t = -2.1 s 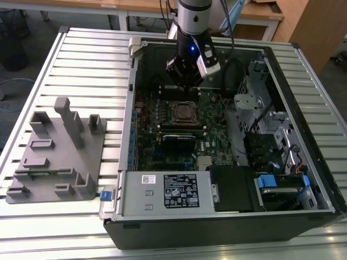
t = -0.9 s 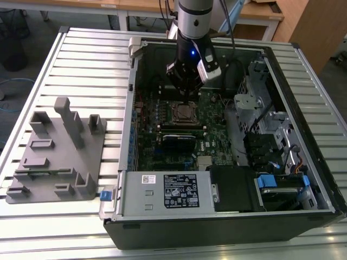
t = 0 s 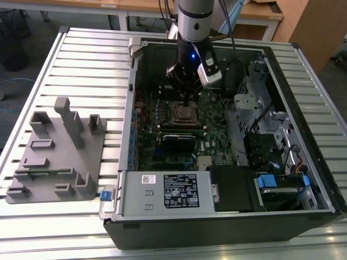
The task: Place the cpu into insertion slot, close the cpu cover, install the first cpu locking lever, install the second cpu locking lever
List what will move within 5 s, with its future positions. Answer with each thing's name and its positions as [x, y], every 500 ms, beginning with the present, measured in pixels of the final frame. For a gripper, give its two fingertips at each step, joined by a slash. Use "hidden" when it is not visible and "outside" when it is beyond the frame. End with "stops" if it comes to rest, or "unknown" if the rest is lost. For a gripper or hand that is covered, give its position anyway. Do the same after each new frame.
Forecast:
black robot gripper: [185, 107]/[187, 107] [185, 108]/[187, 108] [185, 110]/[187, 110] [183, 111]/[186, 111] [182, 111]/[184, 111] [181, 112]/[183, 112] [180, 113]/[182, 113] [179, 114]/[181, 114] [179, 115]/[181, 115] stops

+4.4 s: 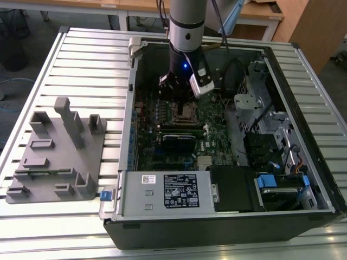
black robot gripper: [179, 115]/[181, 115] [179, 117]/[181, 117] [178, 118]/[181, 118] [178, 118]/[181, 118] [178, 118]/[181, 118] [178, 120]/[180, 120] [177, 121]/[179, 121] [177, 121]/[179, 121] [176, 122]/[179, 122] stops

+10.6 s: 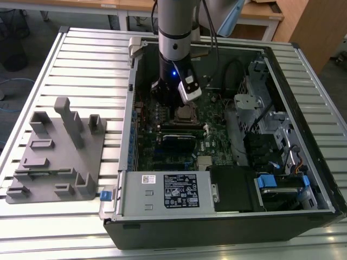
black robot gripper: [171, 119]/[173, 119] [171, 116]/[173, 116] [171, 115]/[173, 115] [171, 114]/[173, 114] [172, 113]/[174, 113] [172, 111]/[174, 111] [173, 110]/[175, 110] [174, 108]/[176, 108] [177, 109]/[179, 109] [179, 110]/[181, 110] [179, 111]/[181, 111]

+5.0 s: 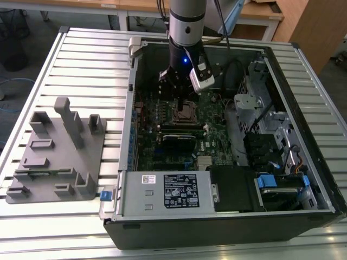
black robot gripper: [179, 111]/[181, 111] [179, 113]/[181, 113] [179, 116]/[181, 116] [178, 119]/[181, 119] [177, 120]/[179, 120] [176, 121]/[178, 121] [176, 123]/[178, 123] stops

